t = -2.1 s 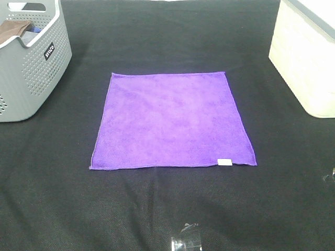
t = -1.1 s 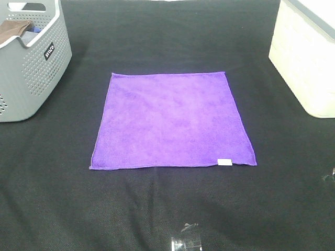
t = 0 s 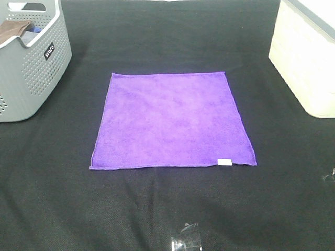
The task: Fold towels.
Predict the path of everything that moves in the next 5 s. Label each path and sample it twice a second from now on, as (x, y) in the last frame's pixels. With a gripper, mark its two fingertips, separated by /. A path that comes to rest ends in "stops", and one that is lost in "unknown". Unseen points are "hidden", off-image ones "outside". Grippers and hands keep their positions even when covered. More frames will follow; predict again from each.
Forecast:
left gripper: outside outside outside outside (55, 129)/(102, 121) (72, 140)/(116, 128) (79, 152)/(121, 141) (86, 152)/(127, 144) (102, 152)/(141, 148) (118, 154)/(141, 154) (126, 157)/(130, 157)
right gripper: outside outside outside outside (257, 119)/(295, 129) (254, 129)/(292, 137) (249, 144)/(285, 153) (240, 142)/(273, 148) (224, 142)/(255, 144) (222, 145)/(240, 144) (226, 148)/(230, 148)

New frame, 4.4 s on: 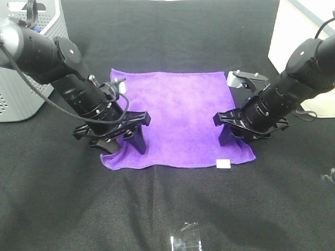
purple towel: (175, 122) (175, 121) (173, 122) (163, 95) (167, 86) (170, 84) (171, 87) (170, 89) (170, 89) (170, 89) (175, 89)
left gripper: (116, 153)/(143, 153) (127, 158)/(132, 159) (121, 146)/(125, 146) (109, 94)/(113, 93) (118, 79)/(121, 78) (124, 77)/(128, 76) (117, 77)/(130, 76) (92, 80)/(121, 75) (97, 91)/(123, 83) (103, 99)/(128, 90) (123, 98)/(148, 93)
right gripper: (221, 144)/(242, 142) (226, 149)/(231, 149) (225, 140)/(229, 140) (211, 88)/(215, 88) (210, 72)/(214, 71) (212, 66)/(215, 66) (212, 71)/(220, 70) (208, 68)/(233, 66) (210, 68)/(235, 68) (212, 69)/(238, 69) (213, 72)/(238, 74)

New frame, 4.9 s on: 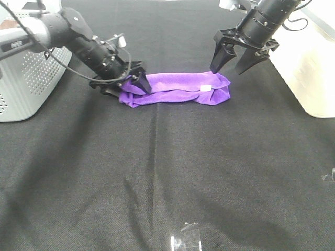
purple towel: (174, 89) (177, 89) (162, 86) (173, 88) (181, 90) (183, 90) (185, 89) (187, 89) (187, 89) stops
left gripper: (121, 98)/(150, 93) (132, 98)/(136, 97) (111, 77)/(115, 76) (141, 77)/(145, 76) (166, 79)/(170, 78) (180, 78)/(185, 76) (194, 77)/(200, 74) (210, 78)/(215, 71) (230, 78)/(231, 67) (233, 59)/(235, 50) (163, 26)/(168, 21)
right gripper: (213, 72)/(238, 73) (213, 74)/(239, 75) (213, 75)/(239, 76) (216, 57)/(242, 59) (219, 40)/(246, 43) (220, 33)/(248, 36) (222, 25)/(250, 29) (222, 21)/(251, 26) (224, 19)/(253, 24) (234, 3)/(265, 7) outside

